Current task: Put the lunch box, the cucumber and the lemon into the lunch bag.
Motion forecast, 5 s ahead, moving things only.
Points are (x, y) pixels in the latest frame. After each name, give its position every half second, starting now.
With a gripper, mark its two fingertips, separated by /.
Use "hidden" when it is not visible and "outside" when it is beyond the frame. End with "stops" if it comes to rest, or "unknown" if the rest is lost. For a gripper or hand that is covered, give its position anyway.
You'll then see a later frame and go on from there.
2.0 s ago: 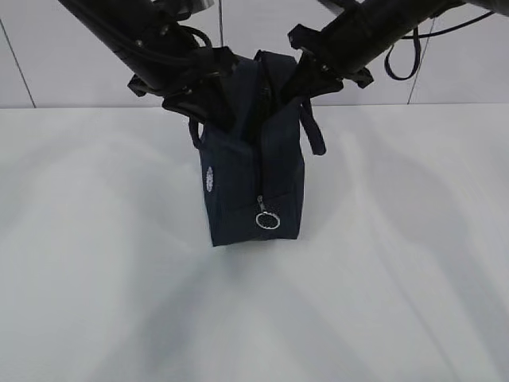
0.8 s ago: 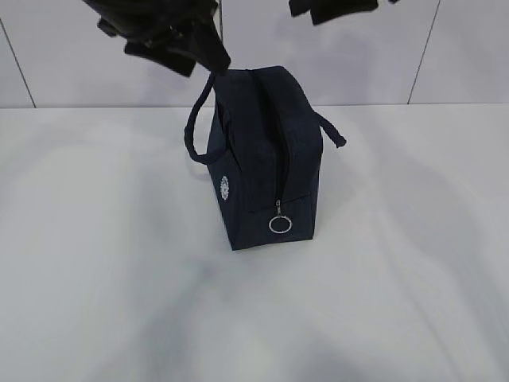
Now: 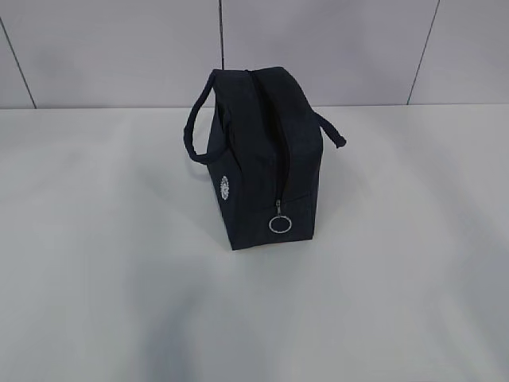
robot's left gripper: outside outside outside outside outside/(4, 105) (38, 180)/(66, 191) (66, 185)/(93, 196) (68, 178)/(94, 189) (73, 177)/(98, 189) (73, 169)/(97, 180) (76, 157)/(101, 168)
robot's right gripper: outside outside (483, 198)/(495, 185) (409, 204)/(423, 202) (316, 238)/(331, 230) (301, 235)/(314, 224) (302, 253)/(316, 232) (297, 233)/(309, 223) (324, 228)/(334, 229) (321, 214)/(328, 206) (313, 241)/(315, 217)

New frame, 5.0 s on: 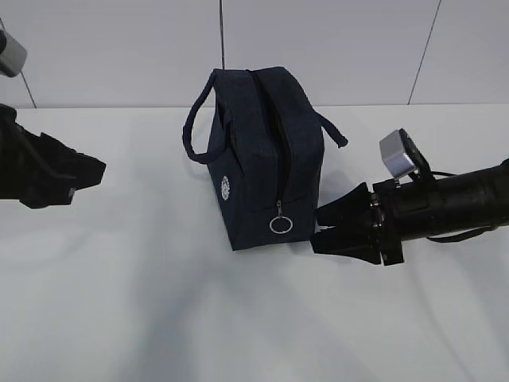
robot's right gripper: (310, 245)/(312, 221) (291, 250)/(295, 228) (279, 245)/(284, 222) (276, 248)/(282, 227) (274, 247)/(281, 226) (261, 256)/(267, 234) (259, 256)/(264, 236) (259, 243)/(265, 226) (260, 237)/(264, 228) (262, 233)/(262, 232) (258, 237)/(258, 236)

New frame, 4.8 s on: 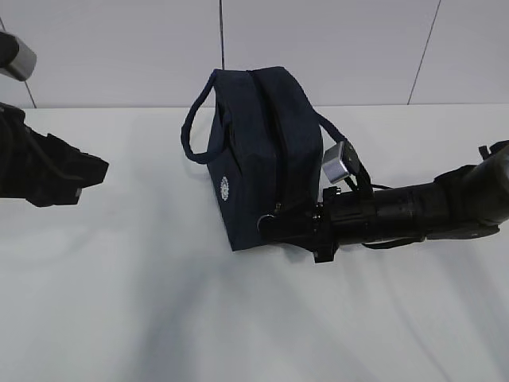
robot's left gripper: (82, 158)/(106, 168) (82, 158)/(105, 168) (83, 158)/(105, 168) (83, 167)/(105, 178) (83, 187)/(105, 198) (107, 198)/(128, 209) (132, 183)/(153, 194) (150, 183)/(181, 198) (199, 167)/(224, 184) (219, 155)/(243, 172) (237, 163)/(252, 174)
robot's right gripper: (258, 233)/(258, 233) (258, 226)/(258, 226) (259, 202)/(260, 202) (259, 162)/(260, 162) (260, 126)/(260, 125) (261, 109)/(262, 109) (258, 107)/(259, 107) stops

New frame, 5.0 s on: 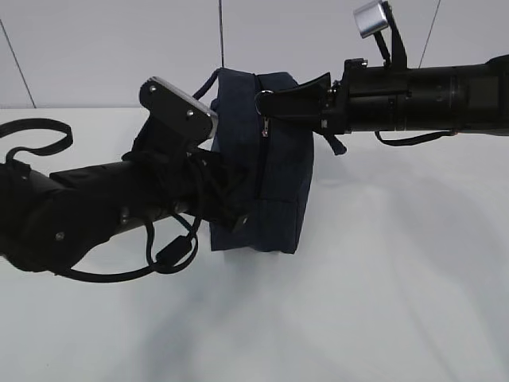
navy lunch bag: (258, 161) (258, 163) (260, 170) (251, 181) (243, 191) (233, 201) (228, 205) (235, 200) stops
robot's left gripper: (237, 163)/(252, 174) (243, 173)/(243, 173) (250, 189)/(251, 190) (243, 195)/(243, 195) (233, 201)/(234, 201) (206, 219)/(207, 219) (195, 226)/(195, 227) (168, 251)/(191, 274) (133, 81)/(164, 86) (187, 91)/(217, 90) (209, 119)/(237, 118)
robot's right gripper: (257, 107)/(257, 106) (258, 108)/(258, 107) (262, 101)/(262, 100) (263, 75)/(263, 75) (278, 56)/(278, 56) (266, 67)/(266, 66) (255, 72)/(255, 72) (253, 68)/(254, 67) stops

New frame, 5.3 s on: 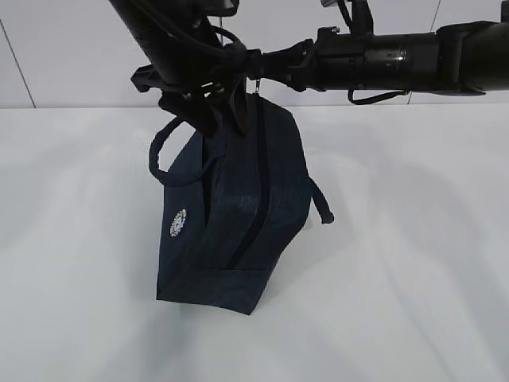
navy lunch bag: (233, 201) (225, 203) (210, 177) (206, 164) (205, 159) (193, 144) (183, 133) (184, 134) (199, 151) (228, 181) (256, 177)
robot's left gripper: (218, 131)/(246, 130) (220, 148)/(220, 148) (208, 122)/(208, 122) (205, 93)/(205, 93) (223, 87)/(223, 87) (209, 45)/(209, 45) (198, 19)/(198, 19) (193, 12)/(193, 12) (214, 48)/(214, 48) (232, 97)/(232, 97) (277, 90)/(277, 90)
robot's right gripper: (250, 67)/(250, 67) (250, 68)/(250, 67) (251, 66)/(251, 66) (252, 61)/(252, 61) (256, 63)/(257, 63) (255, 60)/(255, 60) (255, 58)/(255, 58) (251, 59)/(252, 59) (260, 63)/(266, 60) outside outside

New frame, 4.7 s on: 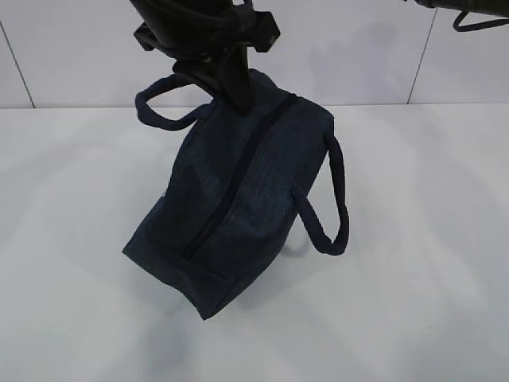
navy lunch bag: (238, 192) (267, 169) (253, 172) (233, 178) (226, 180) stops
robot's left gripper: (245, 103)/(245, 103) (271, 83)/(271, 83) (234, 106)/(240, 105) (155, 90)/(181, 88) outside outside outside stops

